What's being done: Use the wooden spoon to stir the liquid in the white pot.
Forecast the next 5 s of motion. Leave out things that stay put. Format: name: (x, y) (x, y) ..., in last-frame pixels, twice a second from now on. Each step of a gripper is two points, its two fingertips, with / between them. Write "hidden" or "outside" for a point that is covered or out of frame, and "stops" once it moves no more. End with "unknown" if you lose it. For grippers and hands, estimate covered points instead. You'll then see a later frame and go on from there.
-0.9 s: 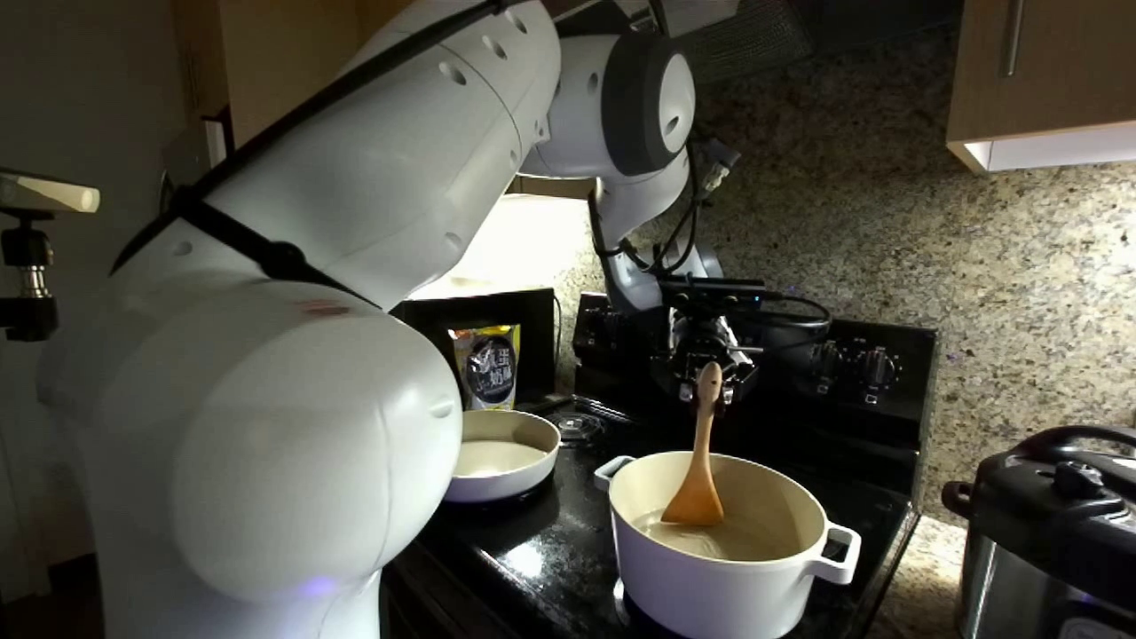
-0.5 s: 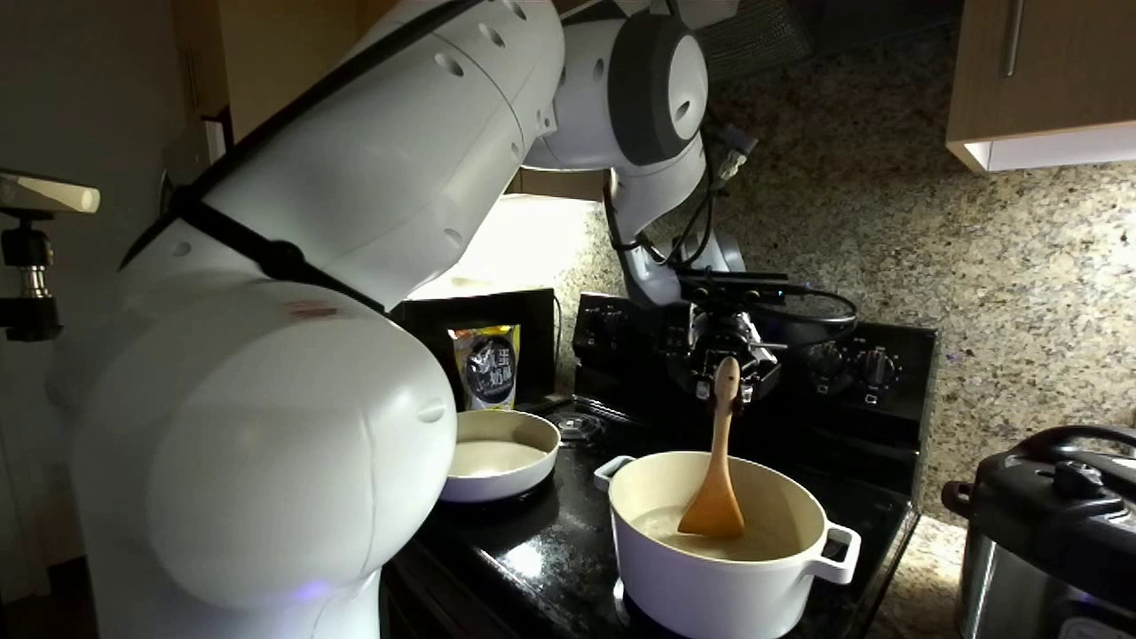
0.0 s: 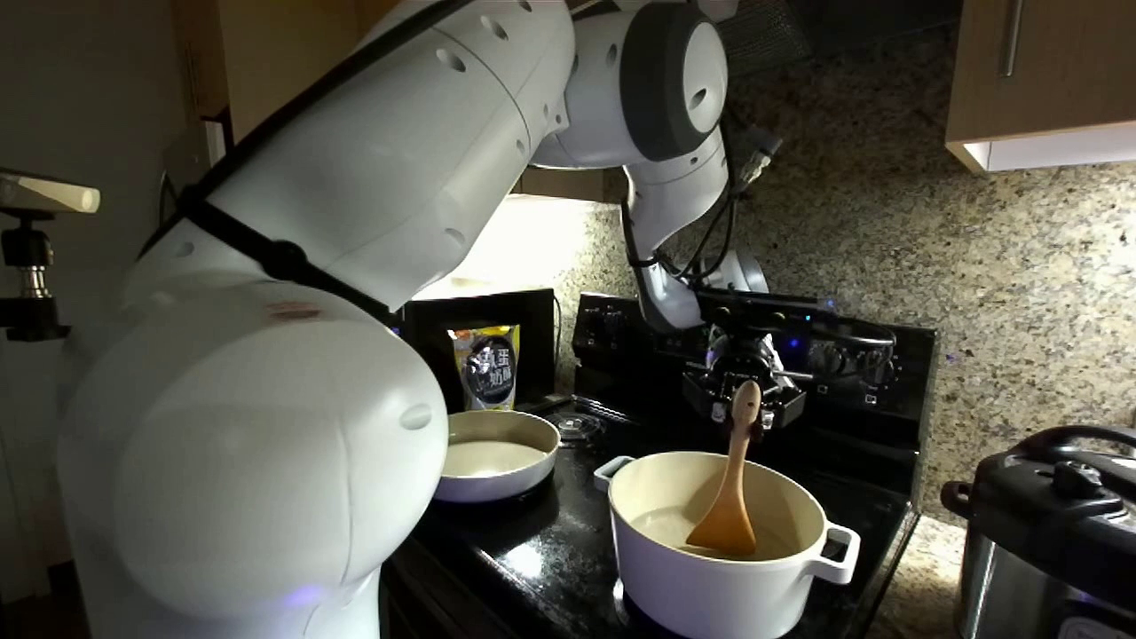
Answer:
wooden spoon: (730, 490) (701, 480) (705, 470) (732, 472) (736, 483) (715, 478) (705, 471) (713, 475) (710, 535) (708, 543) (705, 543)
gripper: (758, 432)/(734, 428) (739, 423)/(715, 419) (729, 414)/(707, 411) (757, 419)/(734, 416) (769, 428)/(744, 425) (737, 421)/(715, 419) (735, 423)/(713, 419) (744, 435)/(722, 431) (752, 448)/(723, 443) (769, 458)/(713, 448) (769, 449)/(692, 441)

